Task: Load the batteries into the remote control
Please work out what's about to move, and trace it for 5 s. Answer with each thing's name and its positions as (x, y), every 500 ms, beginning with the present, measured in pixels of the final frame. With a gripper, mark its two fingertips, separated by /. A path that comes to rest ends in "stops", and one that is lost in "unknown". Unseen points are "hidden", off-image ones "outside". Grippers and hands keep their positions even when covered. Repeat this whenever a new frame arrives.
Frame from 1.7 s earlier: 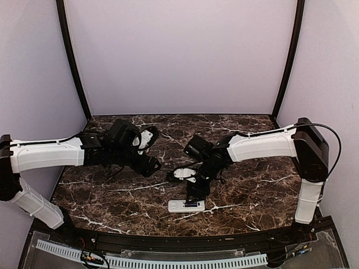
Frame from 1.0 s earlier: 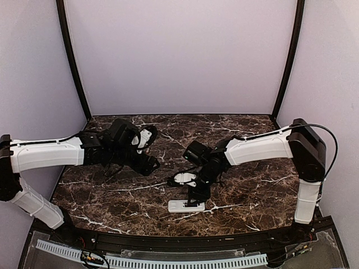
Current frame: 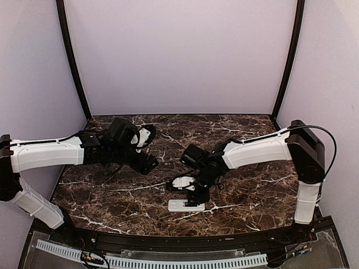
white battery: (148, 150) (148, 150) (148, 150) hidden hidden hidden hidden (173, 171) (172, 171) hidden (172, 173)
robot's left gripper: (142, 153)/(157, 163) (141, 153)/(156, 163) (132, 140)/(148, 143) (138, 153)/(149, 156) (144, 151)/(147, 152) (142, 154)/(143, 155) (162, 158)/(163, 159) (169, 172)/(170, 174) stops
robot's right gripper: (190, 206)/(190, 198) (188, 202)/(187, 191) (188, 172)/(192, 161) (195, 180)/(200, 169) (194, 179)/(200, 168) (197, 171)/(203, 162) (197, 147)/(206, 145) (183, 162)/(191, 161) (175, 170)/(179, 170) (173, 171)/(176, 171) (174, 171)/(175, 171)

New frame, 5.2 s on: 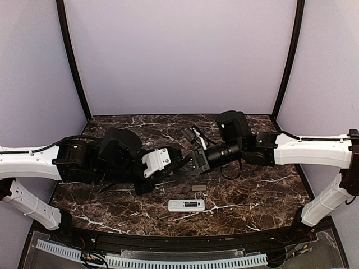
white battery: (172, 173) (174, 170) (175, 166) (175, 165) (175, 166) (175, 168) (181, 182) (187, 196) (190, 203) stops
robot's left gripper: (167, 170)/(169, 177) (170, 168)/(175, 181) (164, 161)/(169, 178) (170, 164)/(173, 173) (173, 166)/(174, 168) (169, 170)/(170, 172) (176, 195)/(177, 196) (183, 200)/(183, 202) stops
robot's right gripper: (174, 172)/(174, 172) (180, 166)/(180, 166) (182, 163)/(182, 163) (181, 163)/(181, 163) (180, 165)/(181, 164) (184, 162)/(188, 162) (200, 175)/(208, 176) (199, 188)/(208, 188) (199, 193)/(207, 193) stops

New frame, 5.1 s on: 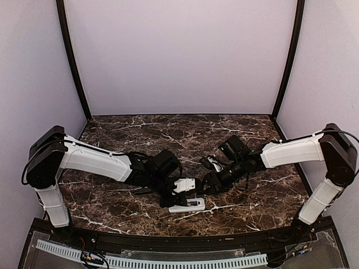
white battery: (190, 203) (191, 203) (191, 203) (190, 195) (183, 173) (169, 149) (165, 139) (175, 123) (187, 113) stops
robot's left gripper: (185, 202)/(185, 204) (188, 203)/(188, 205) (189, 204)/(189, 205) (189, 200)/(189, 201) (176, 168)/(176, 169) (165, 147)/(166, 148) (161, 144)/(162, 145) (166, 116)/(167, 116) (183, 119)/(184, 120) (184, 116)/(185, 118) (184, 116)/(186, 117)
robot's right gripper: (198, 193)/(206, 193) (197, 192)/(205, 192) (197, 192)/(205, 192) (199, 192)/(207, 192) (203, 168)/(210, 169) (217, 166)/(226, 168) (220, 171)/(230, 172) (214, 119)/(223, 122) (204, 110)/(208, 110) (188, 107)/(191, 105) (188, 107)/(189, 106)

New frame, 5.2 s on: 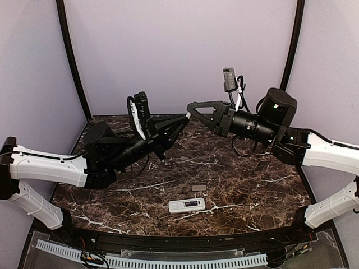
white battery: (190, 113) (200, 109) (198, 134) (202, 137) (218, 170) (225, 189) (224, 193) hidden hidden hidden (208, 184)
robot's left gripper: (186, 117)/(187, 119) (185, 124)/(195, 141) (200, 137)/(203, 145) (203, 139)/(206, 148) (176, 134)/(187, 149) (160, 142)/(174, 156) (159, 140)/(173, 155) (159, 140)/(173, 155) (158, 141)/(172, 156) (157, 139)/(171, 156) (178, 163)/(179, 191)
robot's right gripper: (188, 108)/(188, 107) (197, 101)/(197, 100) (192, 129)/(192, 127) (195, 131)/(195, 130) (214, 160)/(215, 159) (222, 190)/(223, 189) (218, 194)/(225, 191) (225, 198)/(232, 196) (224, 199)/(229, 197) (222, 198)/(223, 198) (209, 185)/(210, 185)

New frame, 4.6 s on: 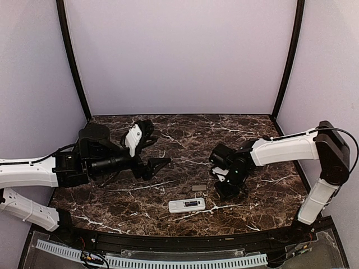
white battery: hidden (203, 185) (188, 190) (188, 190) (188, 184) (191, 178) (192, 178) hidden (197, 196) (191, 202) (192, 202)
robot's left gripper: (158, 141)/(170, 160) (184, 173)/(181, 196) (188, 181)/(185, 191) (186, 187)/(186, 189) (186, 177)/(186, 180) (187, 180)/(187, 182) (187, 179)/(187, 182) (187, 180)/(188, 182) (174, 186)/(180, 212) (170, 195)/(176, 215) (173, 203)/(177, 216)
robot's right gripper: (222, 200)/(223, 199) (203, 185)/(204, 184) (193, 195)/(194, 195) (192, 194)/(192, 193) (189, 184)/(198, 178) (187, 176)/(194, 172) (189, 180)/(193, 179) (189, 179)/(190, 179) (198, 197)/(198, 197) (193, 201)/(194, 201) (194, 203)/(194, 203)

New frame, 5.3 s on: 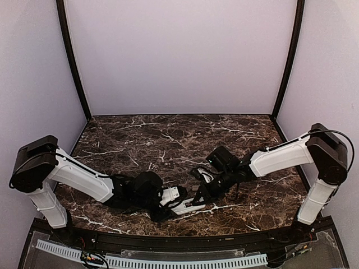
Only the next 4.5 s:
robot's right gripper: (194, 204)/(195, 204) (192, 204)/(193, 204) (192, 203)/(197, 202) (196, 200)/(202, 199) (199, 202)/(202, 201) (199, 201)/(200, 201) (198, 202)/(199, 202) (198, 203)/(198, 203) (196, 203)/(200, 202) (199, 201)/(201, 201)

